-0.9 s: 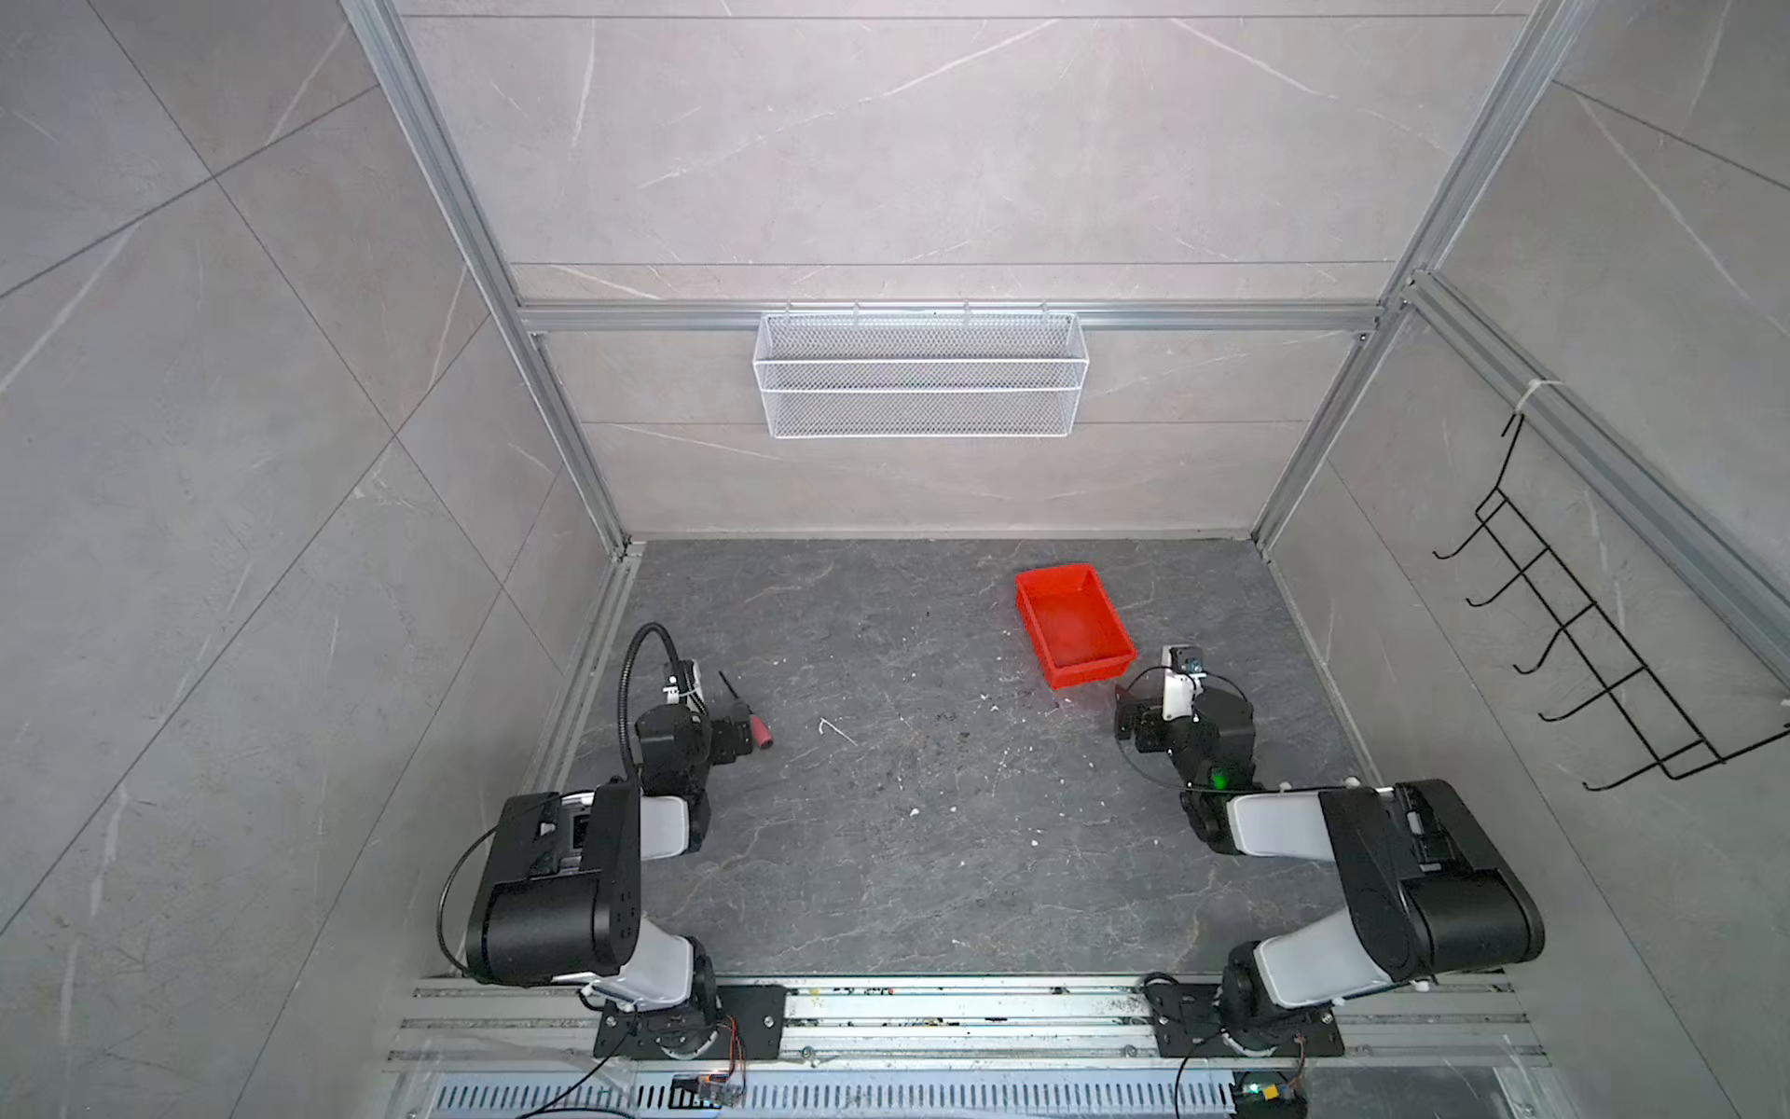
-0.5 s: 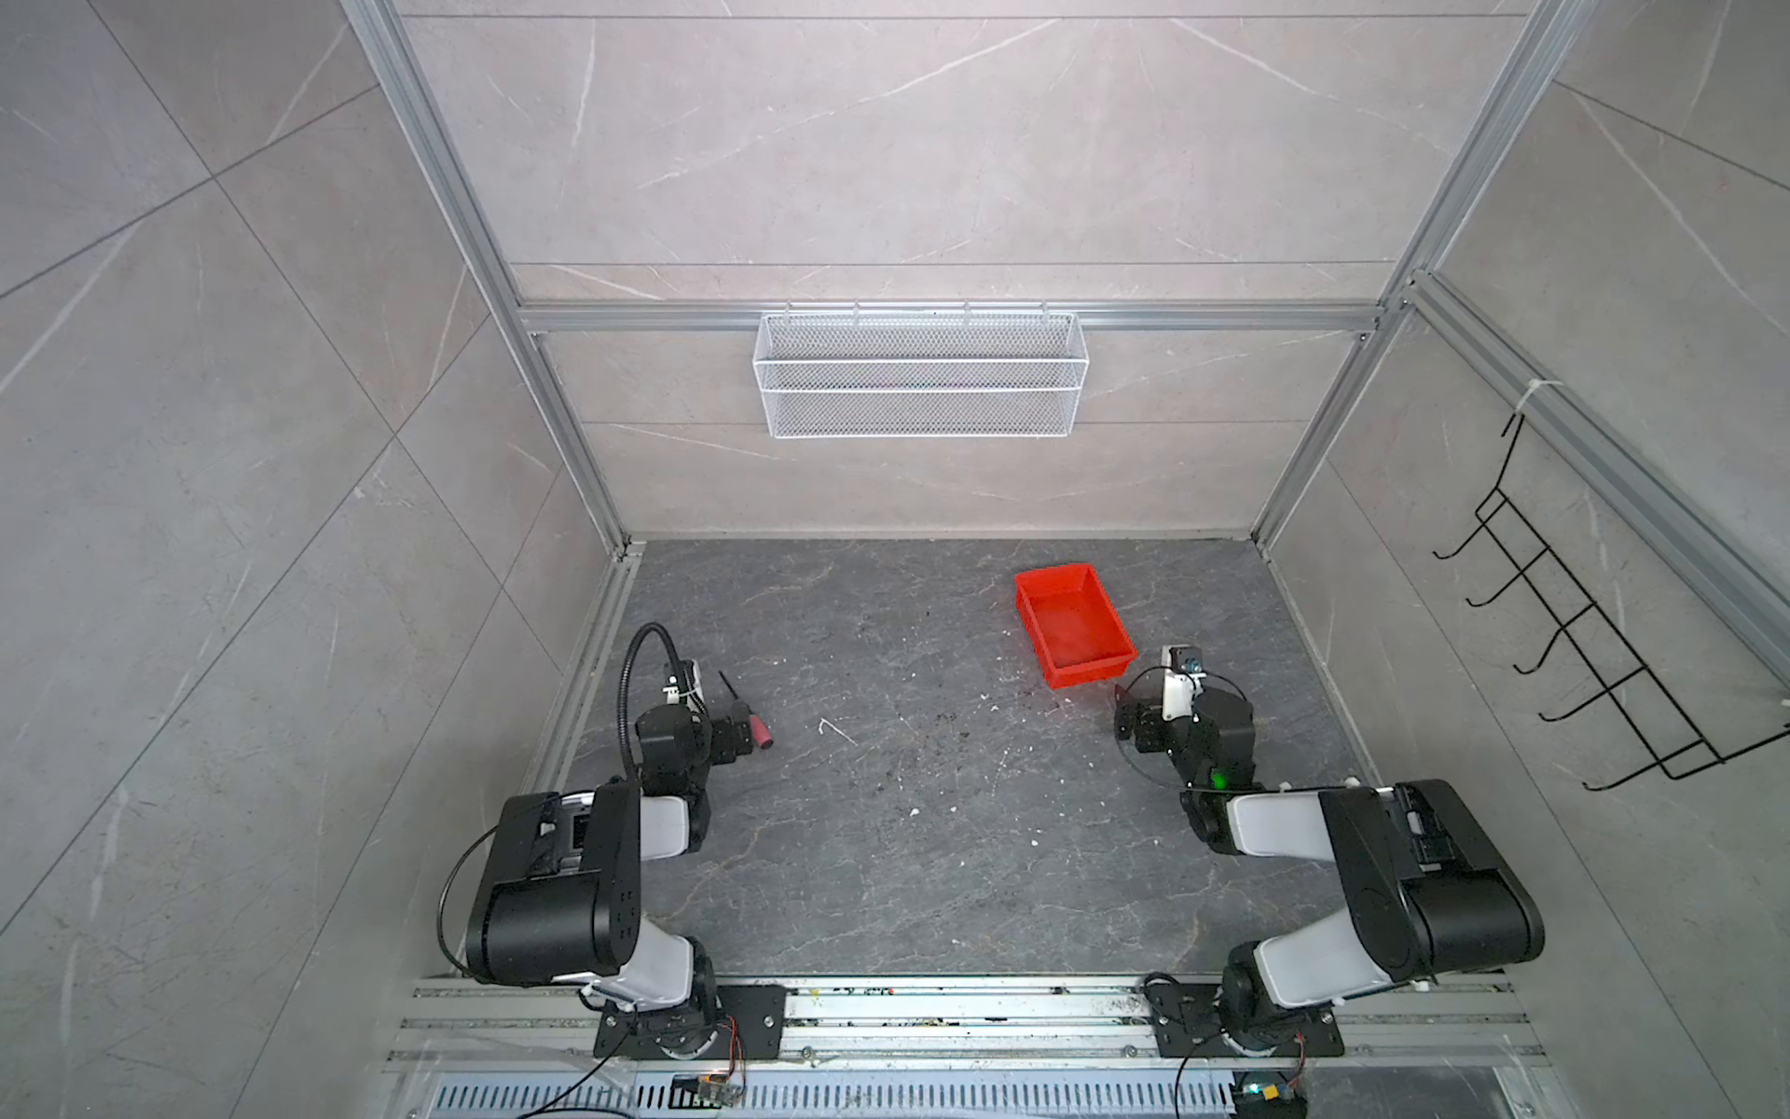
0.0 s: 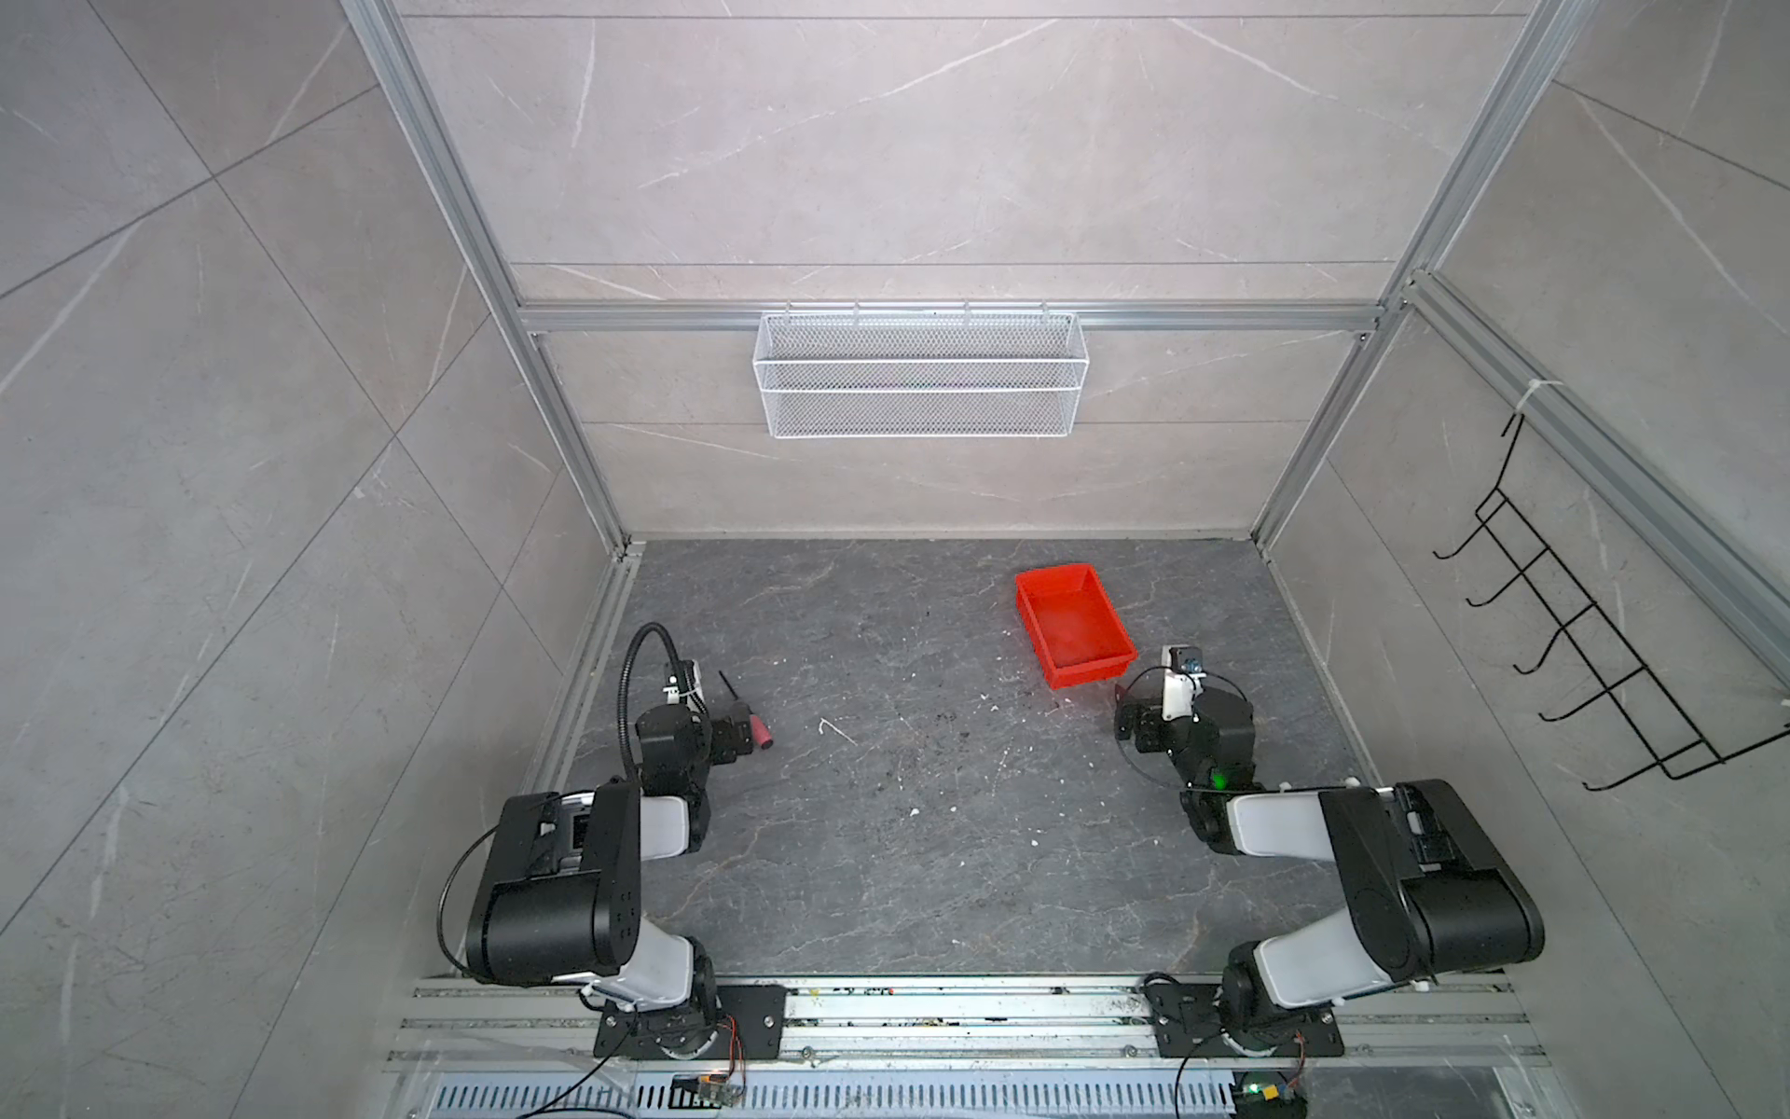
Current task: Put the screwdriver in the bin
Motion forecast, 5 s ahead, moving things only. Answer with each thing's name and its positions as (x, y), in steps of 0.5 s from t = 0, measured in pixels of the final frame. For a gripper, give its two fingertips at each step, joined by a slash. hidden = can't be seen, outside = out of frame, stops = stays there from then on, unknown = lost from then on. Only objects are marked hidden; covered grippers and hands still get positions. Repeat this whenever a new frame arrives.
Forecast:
red-handled screwdriver: (750, 716) (750, 716) (750, 716) (750, 716) (750, 716) (750, 716) (748, 718) (761, 684) (823, 635) (908, 602) (939, 609)
robot's left gripper: (673, 712)/(739, 704) (672, 694)/(741, 688) (686, 691)/(753, 669) (693, 722)/(750, 683) (709, 734)/(757, 700) (729, 728)/(756, 709) (739, 718)/(746, 713) (745, 684)/(751, 679) (822, 632)/(828, 628) (914, 595)/(919, 593) (959, 603)/(963, 601)
robot's right gripper: (1118, 688)/(1182, 683) (1130, 669)/(1198, 663) (1050, 683)/(1111, 654) (902, 751)/(946, 688) (811, 807)/(845, 734) (812, 810)/(846, 736) (820, 815)/(854, 742) (826, 803)/(867, 734) (875, 743)/(927, 691) (941, 678)/(995, 660) (945, 649)/(974, 650)

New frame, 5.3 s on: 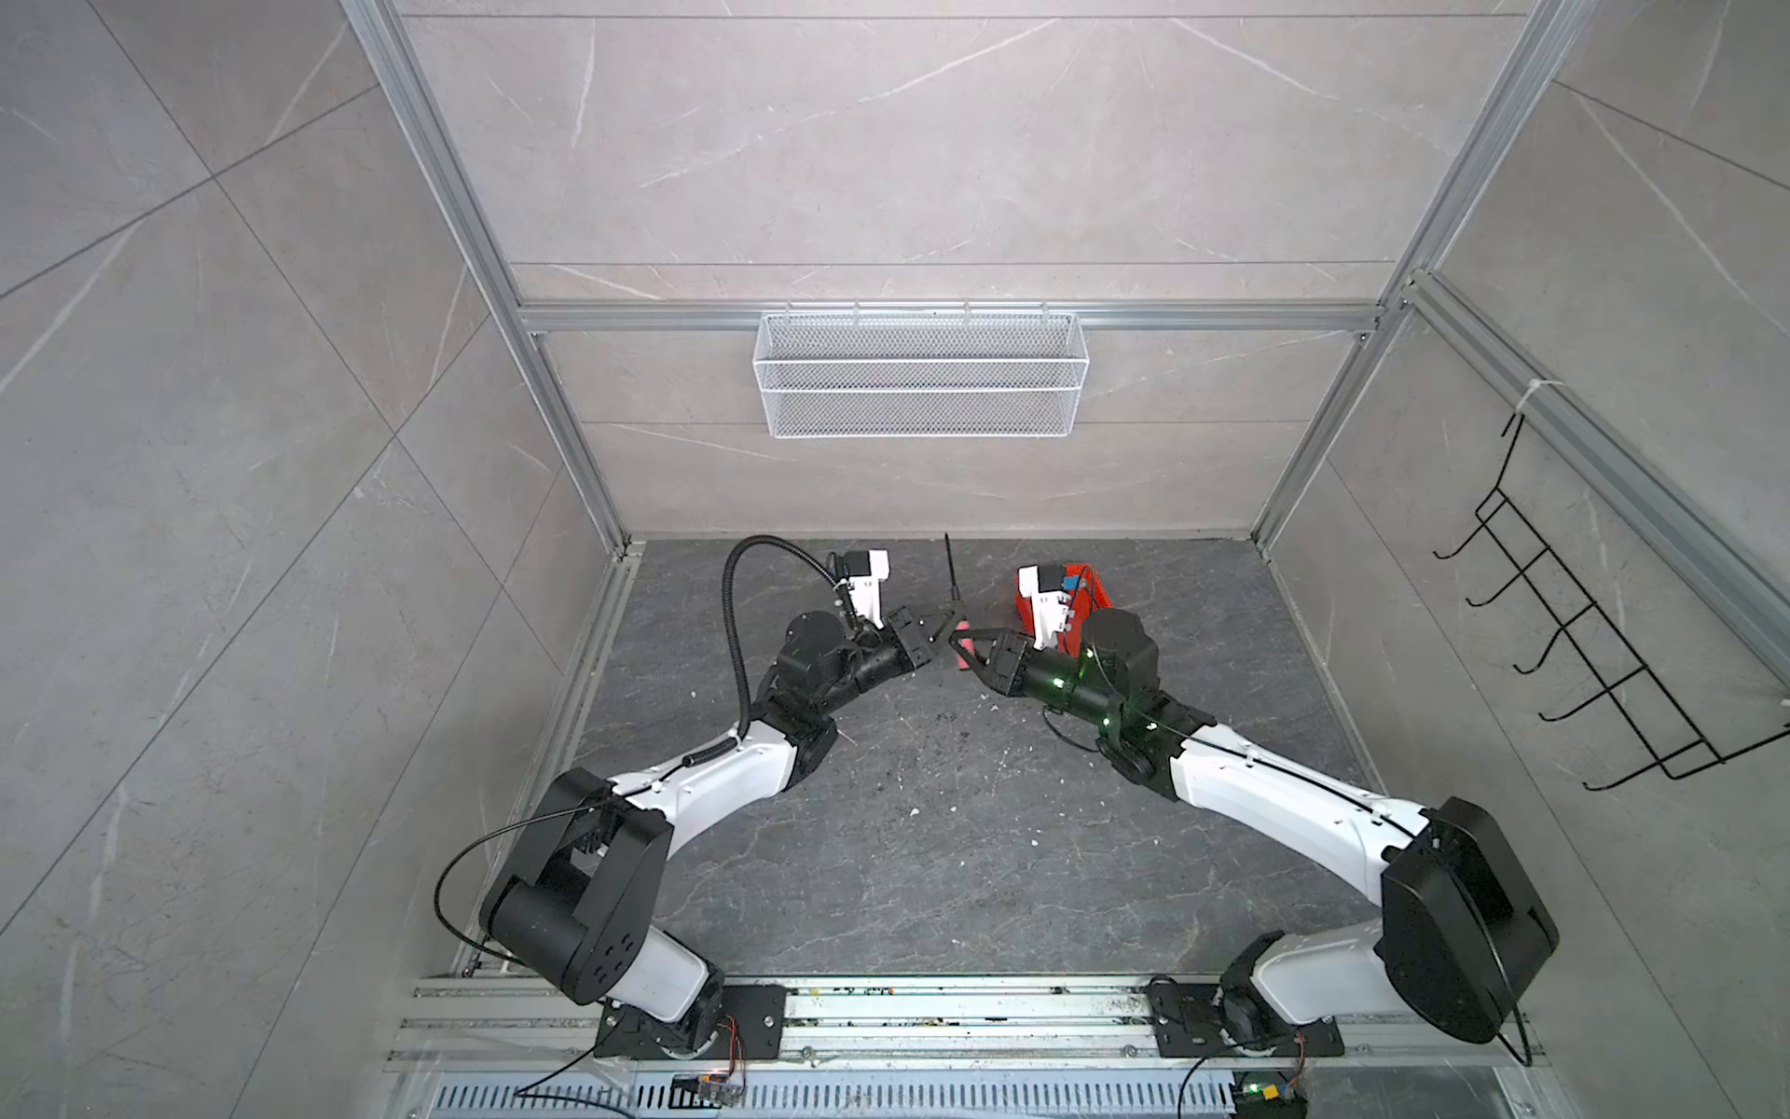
red-handled screwdriver: (957, 613) (966, 615) (1007, 613) (1059, 604) (1065, 615) (1060, 627) stops
robot's left gripper: (961, 609)/(964, 607) (955, 610)/(968, 605) (910, 606)/(963, 628) (955, 658)/(1004, 713) (981, 684)/(1023, 746) (977, 677)/(1022, 736) (972, 677)/(1018, 735) (960, 678)/(1008, 736) (866, 667)/(922, 709) (705, 695)/(773, 703) (670, 716)/(738, 710)
robot's right gripper: (952, 636)/(960, 637) (951, 639)/(957, 639) (1010, 643)/(1019, 641) (1063, 626)/(1074, 623) (1075, 628)/(1085, 626) (1070, 643)/(1080, 641) (1064, 648)/(1074, 646) (1061, 637)/(1108, 627) (1098, 653)/(1166, 640) (1118, 701)/(1186, 695) (1118, 696)/(1183, 691)

